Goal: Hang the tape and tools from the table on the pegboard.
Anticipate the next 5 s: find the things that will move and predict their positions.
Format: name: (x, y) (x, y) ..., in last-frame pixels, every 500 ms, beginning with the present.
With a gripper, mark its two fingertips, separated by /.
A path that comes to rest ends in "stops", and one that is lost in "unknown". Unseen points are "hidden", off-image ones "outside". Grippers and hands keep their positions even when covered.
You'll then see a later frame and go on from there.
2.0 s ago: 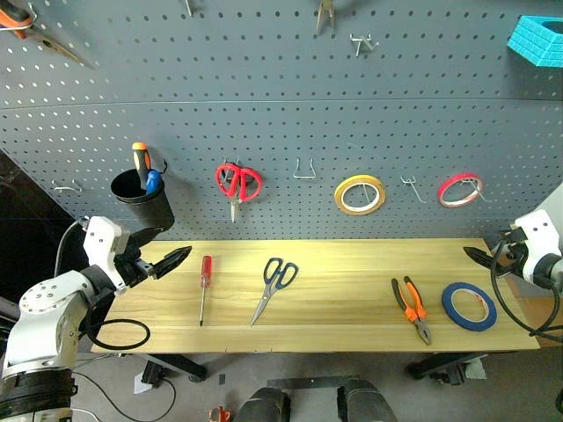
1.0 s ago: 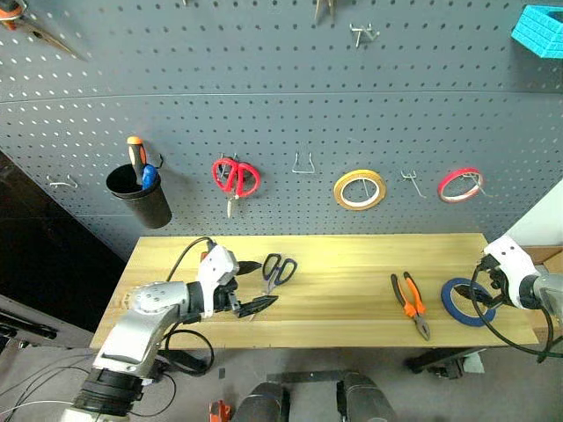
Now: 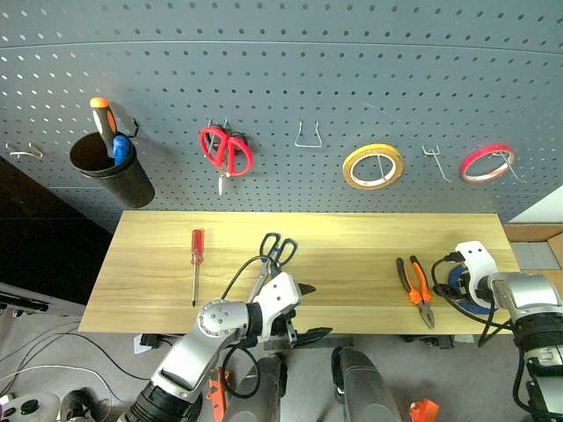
blue tape roll: (474, 289) (476, 274) (457, 203) (425, 171) (409, 160) (407, 160) (410, 161) (410, 160) (413, 161) (417, 161) (428, 162)
orange and black pliers: (415, 291) (417, 290) (403, 278) (406, 280) (406, 280) (405, 278) (407, 280) (405, 279) (388, 189) (328, 57) (280, 64)
blue-handled scissors: (273, 261) (274, 261) (260, 263) (263, 262) (263, 262) (263, 262) (265, 261) (265, 260) (266, 260) (267, 261) (272, 259)
red-handled screwdriver: (196, 262) (197, 261) (183, 269) (185, 267) (185, 267) (184, 267) (187, 266) (187, 265) (188, 264) (189, 263) (195, 260)
left gripper: (317, 289)/(333, 329) (327, 252)/(347, 291) (327, 213)/(351, 246) (308, 203)/(334, 233) (305, 225)/(327, 257) (312, 267)/(326, 306) (315, 267)/(332, 306) (311, 246)/(332, 282) (281, 202)/(310, 231) (231, 160)/(274, 181) (200, 165)/(250, 182)
right gripper: (461, 278)/(434, 288) (464, 273)/(452, 278) (440, 218)/(427, 225) (408, 185)/(395, 191) (413, 215)/(393, 225) (431, 280)/(406, 292) (418, 278)/(396, 284) (410, 278)/(394, 282) (392, 190)/(374, 198) (338, 59)/(309, 77) (297, 64)/(263, 85)

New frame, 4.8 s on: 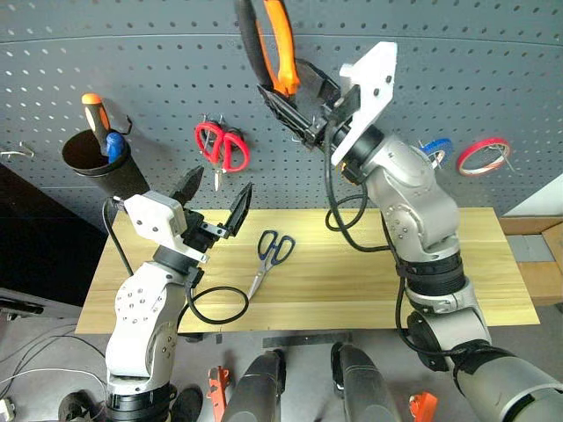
blue tape roll: (427, 161) (430, 164) (431, 167) (431, 170) (433, 171) (432, 171) (429, 171) (428, 171) (423, 170) (429, 171) (433, 173)
orange and black pliers: (275, 62) (288, 69) (295, 82) (303, 100) (318, 116) (326, 119) (325, 120) (325, 122) (320, 122) (326, 122) (330, 122)
blue-handled scissors: (271, 259) (273, 259) (275, 260) (276, 261) (277, 261) (277, 261) (276, 261) (275, 262) (270, 255) (242, 215) (228, 185)
left gripper: (202, 166)/(252, 183) (197, 164)/(248, 181) (196, 162)/(249, 179) (196, 161)/(249, 178) (202, 190)/(248, 203) (223, 240)/(259, 247) (246, 265)/(277, 271) (260, 273)/(279, 277) (258, 270)/(266, 273) (234, 234)/(241, 236) (216, 209)/(230, 210)
right gripper: (292, 62)/(259, 85) (304, 67)/(270, 85) (310, 82)/(280, 100) (318, 103)/(289, 118) (333, 144)/(295, 163) (328, 217)/(301, 246) (316, 253)/(298, 286) (315, 247)/(295, 280) (326, 232)/(307, 264) (338, 204)/(317, 235) (339, 186)/(318, 219)

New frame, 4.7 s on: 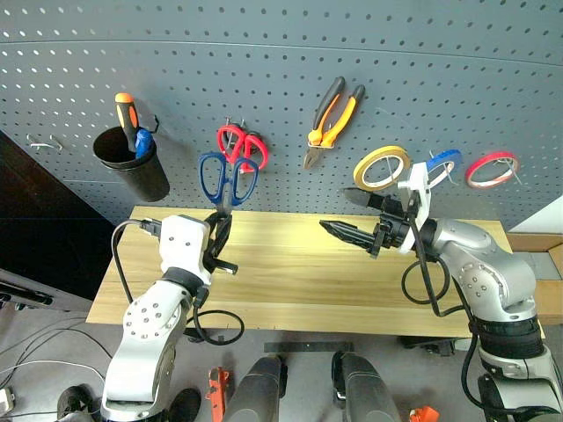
blue tape roll: (435, 173) (432, 172) (429, 171) (428, 171) (429, 172) (430, 174) (426, 173) (429, 175) (426, 175) (422, 176) (420, 177)
orange and black pliers: (332, 122) (329, 122) (326, 122) (325, 121) (326, 121) (330, 124) (325, 124) (329, 125) (327, 127) (325, 129) (321, 130)
blue-handled scissors: (226, 192) (229, 180) (233, 169) (235, 164) (236, 164) (240, 164) (237, 164) (239, 164) (238, 166) (236, 167) (234, 169)
red-handled screwdriver: (205, 258) (203, 259) (202, 260) (201, 260) (201, 260) (206, 259) (188, 223) (108, 85) (87, 63) (105, 107) (121, 148)
left gripper: (220, 212)/(229, 215) (213, 206)/(231, 207) (206, 201)/(233, 200) (169, 237)/(202, 239) (183, 250)/(213, 251) (200, 253)/(214, 254) (184, 222)/(193, 223) (96, 82)/(122, 84) (76, 45)/(116, 52) (112, 91)/(159, 102) (167, 171)/(212, 187)
right gripper: (341, 190)/(319, 222) (338, 184)/(317, 216) (335, 178)/(315, 211) (333, 184)/(311, 218) (300, 223)/(284, 258) (298, 233)/(283, 270) (290, 225)/(278, 267) (271, 183)/(262, 234) (268, 156)/(253, 207) (277, 159)/(260, 206) (298, 171)/(281, 207)

